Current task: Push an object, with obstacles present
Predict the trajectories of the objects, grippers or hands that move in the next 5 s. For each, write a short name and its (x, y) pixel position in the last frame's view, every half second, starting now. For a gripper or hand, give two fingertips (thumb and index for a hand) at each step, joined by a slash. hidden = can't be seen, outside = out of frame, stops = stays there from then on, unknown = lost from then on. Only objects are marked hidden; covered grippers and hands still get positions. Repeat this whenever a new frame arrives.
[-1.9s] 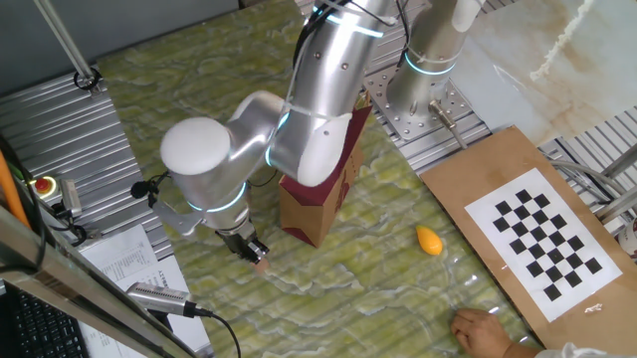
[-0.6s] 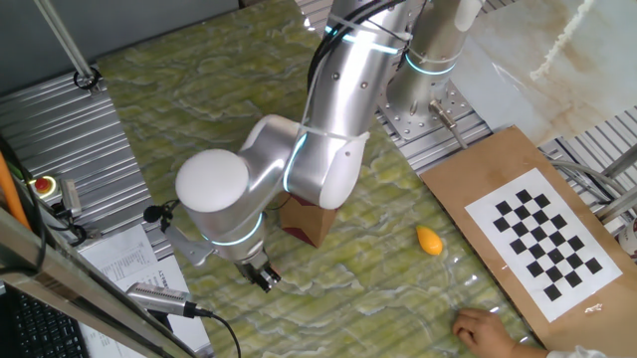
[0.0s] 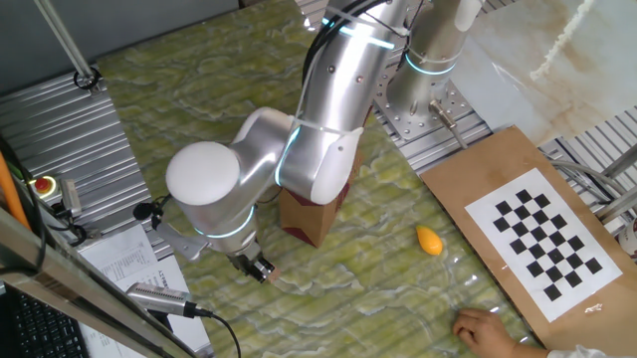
small wooden block: (273, 274) (275, 273) (278, 273) (280, 275) (285, 272) (288, 271) (288, 271) (288, 272) (290, 272) (296, 270) (297, 270)
gripper: (255, 274)/(255, 274) (265, 279)/(265, 279) (266, 280)/(266, 280) (265, 275)/(265, 275) (275, 278)/(275, 278) (278, 280)/(278, 280) (276, 279)/(276, 279) (277, 277)/(277, 277) (278, 270)/(278, 270) (286, 275)/(286, 275) (294, 287)/(294, 287)

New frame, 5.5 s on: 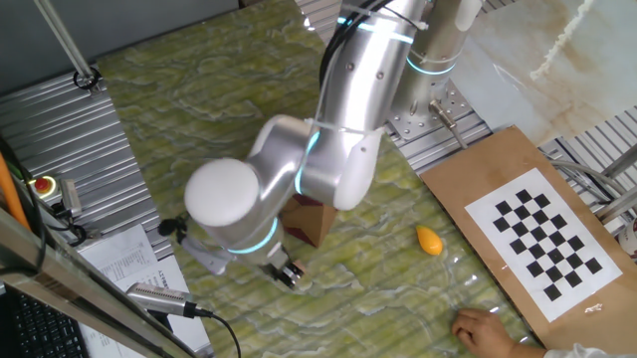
small wooden block: (299, 270) (299, 270) (304, 276) (311, 283) (318, 287) (320, 288) (320, 288) (325, 290) (334, 292) stops
gripper: (287, 277)/(287, 277) (285, 262)/(285, 262) (293, 265)/(293, 265) (301, 280)/(301, 280) (308, 286)/(308, 286) (311, 289)/(311, 289) (311, 288)/(311, 288) (313, 289)/(313, 289) (325, 296)/(325, 296) stops

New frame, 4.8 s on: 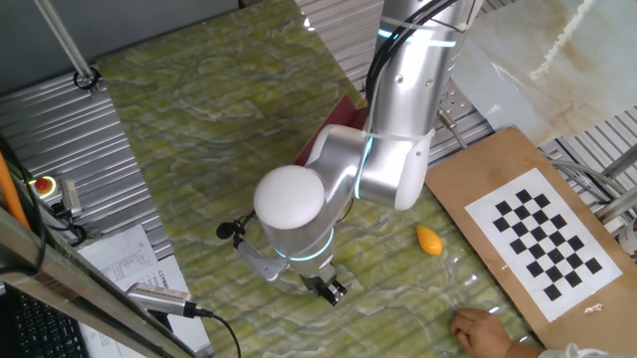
small wooden block: (336, 292) (340, 291) (346, 289) (350, 287) (352, 286) (354, 284) (356, 280) (356, 278) (359, 276) (363, 272) (367, 269)
gripper: (326, 294)/(326, 294) (330, 298)/(330, 298) (339, 289)/(339, 289) (337, 292)/(337, 292) (340, 298)/(340, 298) (344, 296)/(344, 296) (348, 289)/(348, 289) (348, 288)/(348, 288) (347, 290)/(347, 290) (355, 277)/(355, 277) (356, 276)/(356, 276)

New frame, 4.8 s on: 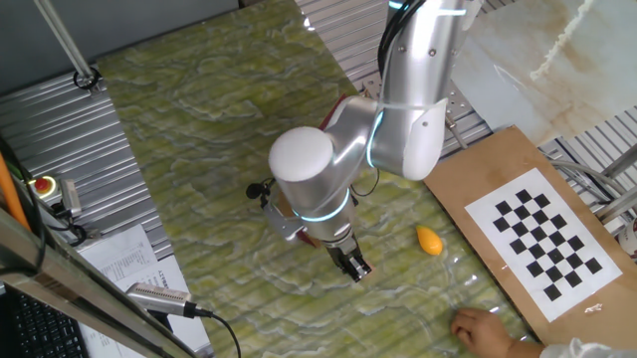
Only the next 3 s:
human hand: (459, 332)/(453, 331) (448, 323)/(442, 323) (434, 312)/(427, 312) (433, 314)/(427, 313) stops

